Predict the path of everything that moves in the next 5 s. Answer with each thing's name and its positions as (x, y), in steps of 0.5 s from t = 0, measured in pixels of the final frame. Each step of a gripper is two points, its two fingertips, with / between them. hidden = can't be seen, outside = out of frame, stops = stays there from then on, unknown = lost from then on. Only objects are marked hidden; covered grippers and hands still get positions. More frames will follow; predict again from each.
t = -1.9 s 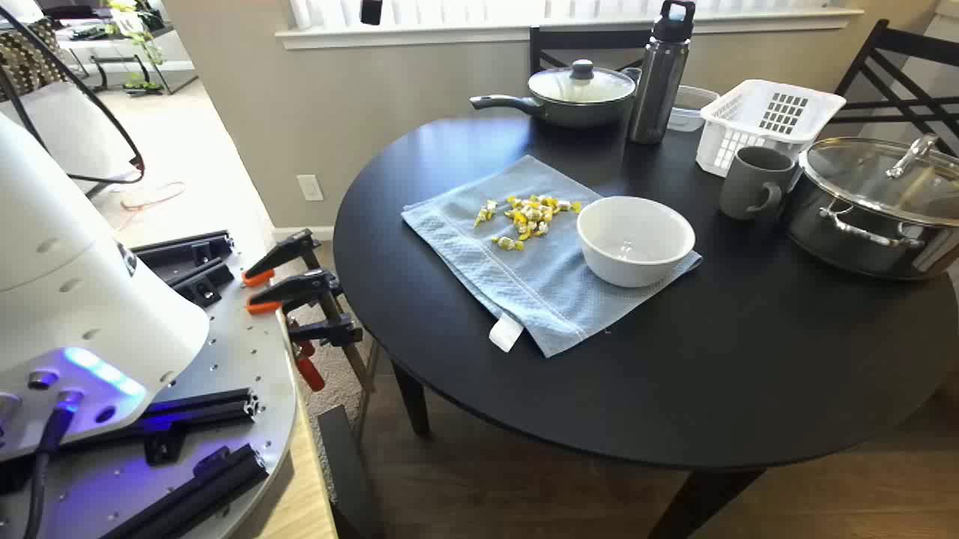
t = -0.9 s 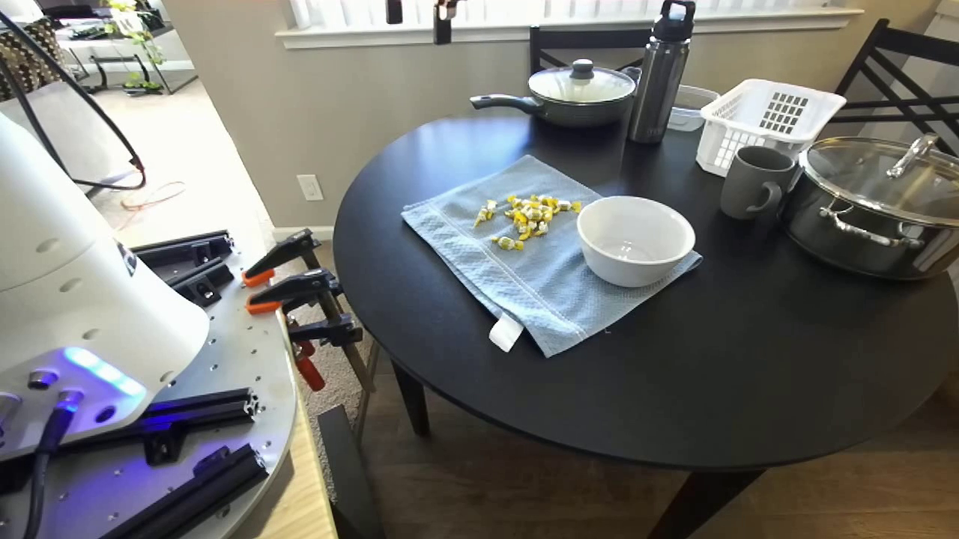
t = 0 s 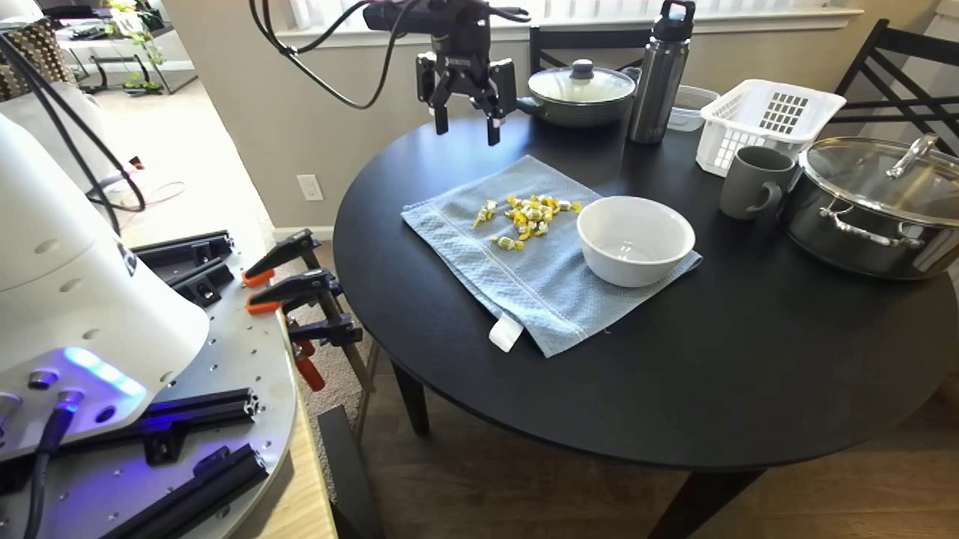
gripper: (493, 145)/(446, 135) (493, 148)/(446, 138) (493, 147)/(444, 139) (484, 172)/(435, 166) (503, 202)/(456, 193) (503, 202)/(456, 193) (498, 206)/(454, 200) (515, 211)/(472, 207) (505, 206)/(464, 198) (514, 211)/(471, 201) (505, 214)/(479, 208)

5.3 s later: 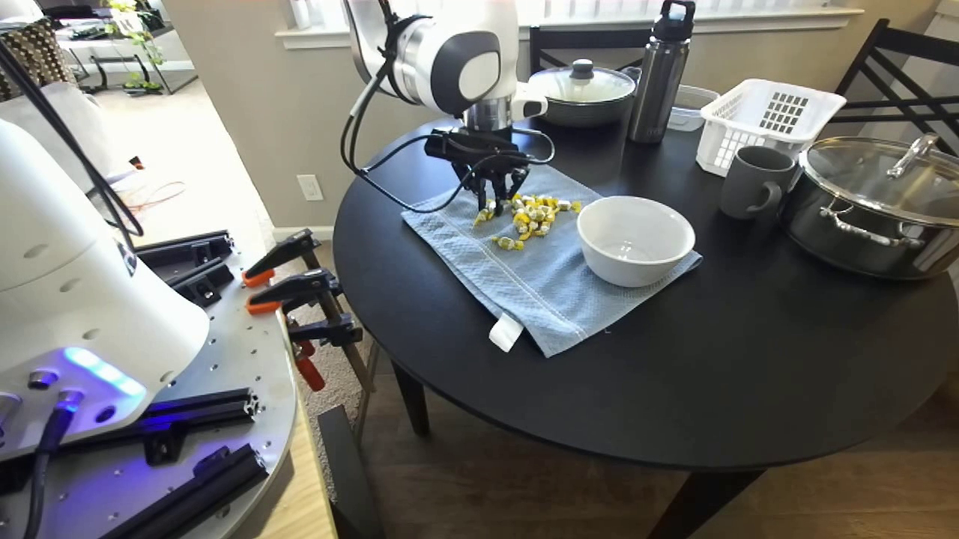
yellow and silver wrapped candy: (485, 214) (495, 199) (521, 186) (575, 190) (604, 207) (610, 227) (615, 247) stops
gripper: (499, 214)/(483, 210) (499, 206)/(492, 204) (536, 177)/(529, 176) (596, 187)/(587, 186) (657, 193)/(647, 192) (654, 210)/(621, 204) (601, 176)/(550, 165) (545, 197)/(496, 183) (533, 208)/(486, 204) (546, 207)/(501, 206) (544, 213)/(515, 212)

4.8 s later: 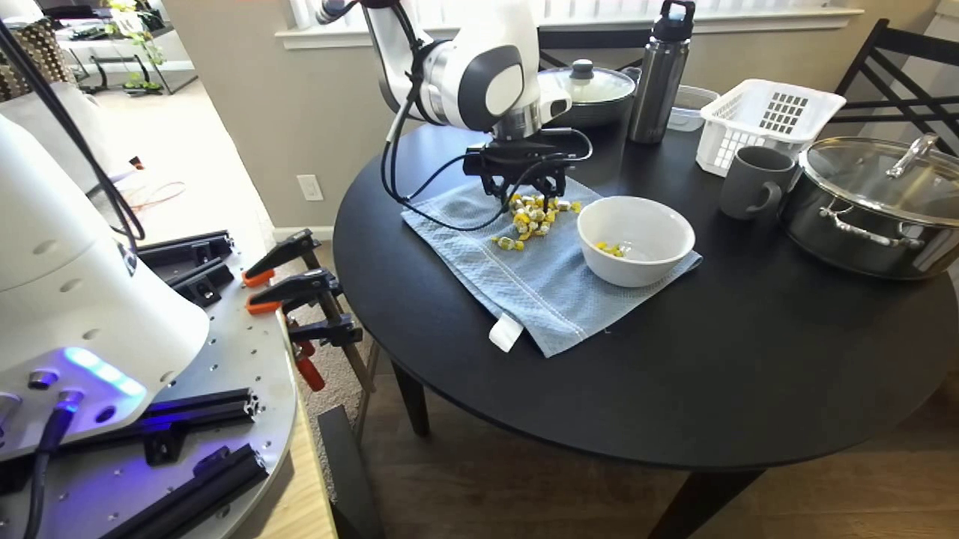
yellow and silver wrapped candy: (518, 202) (526, 191) (534, 180) (544, 167) (567, 181) (603, 225) (620, 249) stops
gripper: (544, 213)/(507, 211) (534, 214)/(519, 213) (532, 209)/(523, 208) (547, 181)/(537, 181) (584, 178)/(573, 178) (645, 184)/(629, 184) (609, 169)/(568, 170) (540, 176)/(492, 171) (548, 211)/(501, 200) (549, 219)/(514, 210) (541, 219)/(527, 215)

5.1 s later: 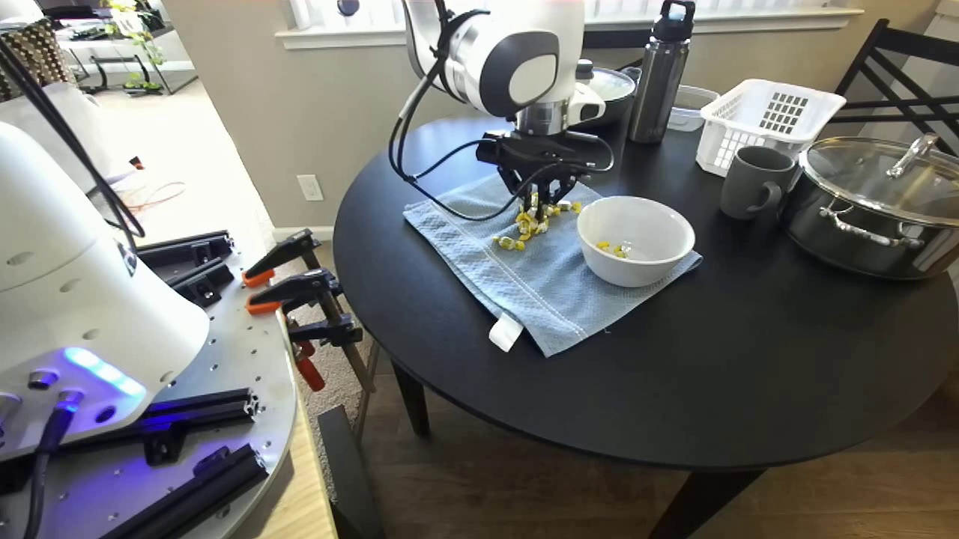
yellow and silver wrapped candy: (533, 208) (541, 200) (572, 169) (625, 190) (646, 249) stops
gripper: (539, 218)/(528, 215) (547, 205)/(539, 203) (580, 176)/(572, 174) (636, 193)/(626, 192) (647, 204)/(613, 200) (589, 172)/(536, 165) (543, 196)/(496, 185) (538, 218)/(493, 206) (551, 226)/(506, 215) (551, 231)/(524, 224) (546, 229)/(537, 226)

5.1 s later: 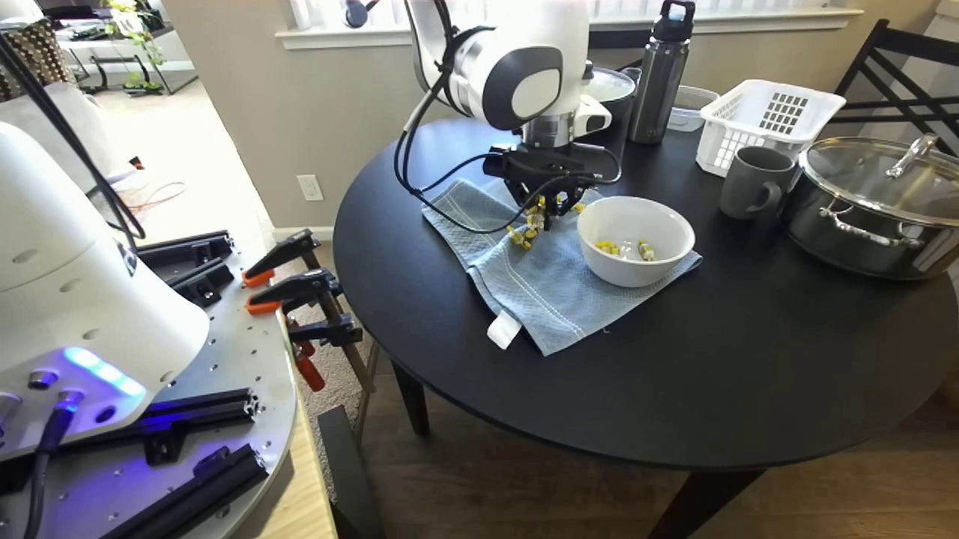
yellow and silver wrapped candy: (539, 205) (539, 205) (539, 204) (538, 203) (537, 202) (536, 202) (536, 202) (536, 202) (538, 204) (544, 194) (569, 166)
gripper: (546, 229)/(537, 226) (552, 229)/(530, 224) (545, 226)/(537, 224) (562, 203)/(541, 200) (543, 196)/(541, 196) (545, 199)/(522, 196) (554, 203)/(511, 198) (549, 214)/(523, 211) (542, 213)/(539, 212) (544, 208)/(543, 208) (567, 171)/(566, 171)

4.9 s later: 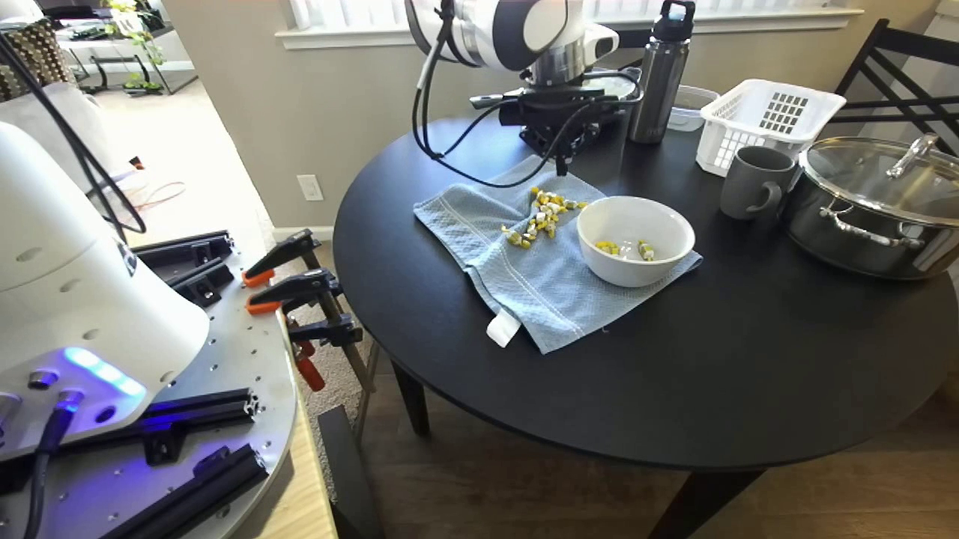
yellow and silver wrapped candy: (560, 168) (622, 154) (631, 172) (632, 244) stops
gripper: (562, 175)/(562, 175) (628, 158)/(627, 158) (635, 179)/(634, 179) (622, 180)/(596, 186) (585, 175)/(539, 179) (571, 202)/(525, 195) (575, 209)/(532, 198) (590, 210)/(549, 196) (587, 208)/(552, 192) (583, 213)/(547, 193) (572, 207)/(554, 197)

